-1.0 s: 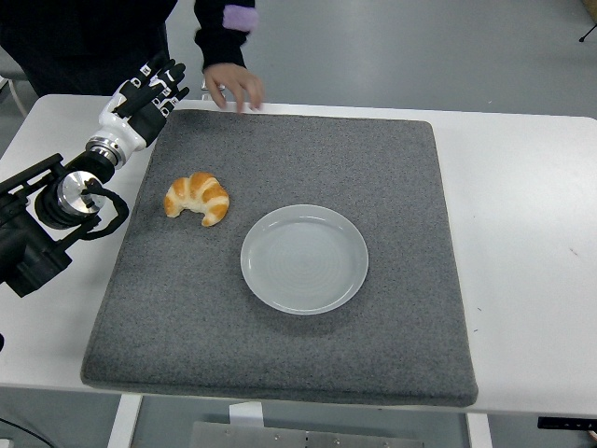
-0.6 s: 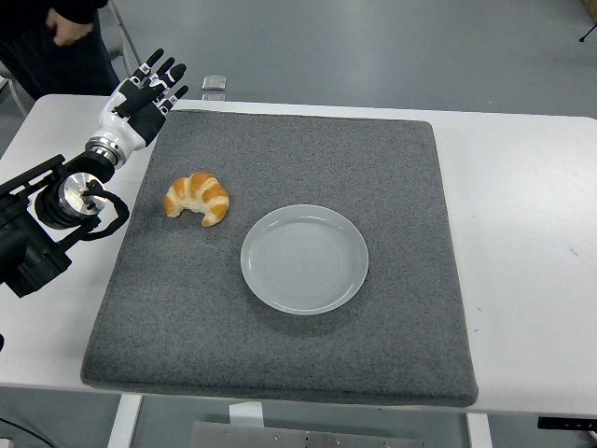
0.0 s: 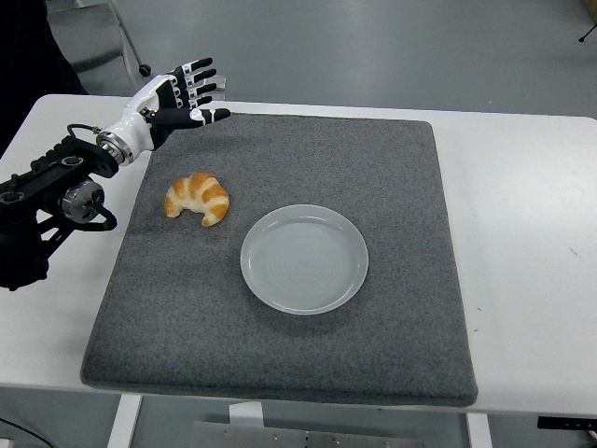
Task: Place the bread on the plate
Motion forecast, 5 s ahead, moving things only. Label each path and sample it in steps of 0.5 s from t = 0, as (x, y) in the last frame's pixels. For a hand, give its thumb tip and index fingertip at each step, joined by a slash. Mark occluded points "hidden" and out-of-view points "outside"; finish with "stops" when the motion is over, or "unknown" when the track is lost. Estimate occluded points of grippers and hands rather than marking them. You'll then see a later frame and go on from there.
croissant: (197, 197) (197, 197) (197, 197) (197, 197) (197, 197) (197, 197) (199, 192) (203, 179) (211, 133) (240, 90) (309, 131)
five-fingered robot hand: (229, 113)/(212, 60) (229, 168)/(240, 99) (192, 225)/(232, 163) (183, 220)/(224, 159) (192, 218)/(229, 158) (202, 217)/(236, 167) (207, 211)/(232, 185) (210, 196)/(234, 177) (218, 151)/(242, 131) (245, 110)/(273, 87) (312, 152)/(346, 131)

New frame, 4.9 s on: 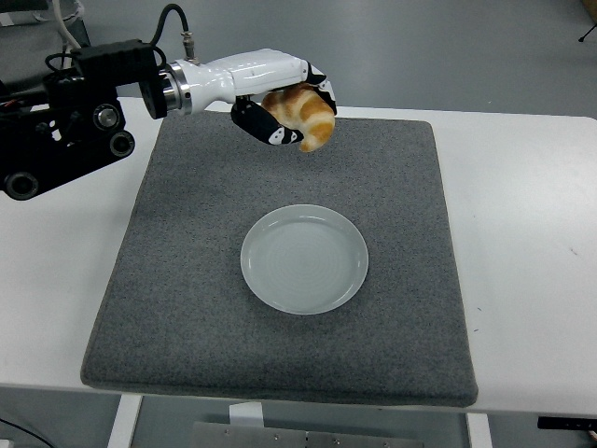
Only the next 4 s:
croissant: (298, 116) (347, 187) (321, 241) (310, 259) stops
five-fingered robot hand: (302, 137)/(336, 115) (347, 206)/(384, 191) (320, 256)/(354, 247) (310, 272)/(343, 264) (309, 273)/(363, 247) (322, 241)/(395, 182) (345, 145)/(388, 46) (289, 49)/(284, 8) (219, 14)/(204, 0)

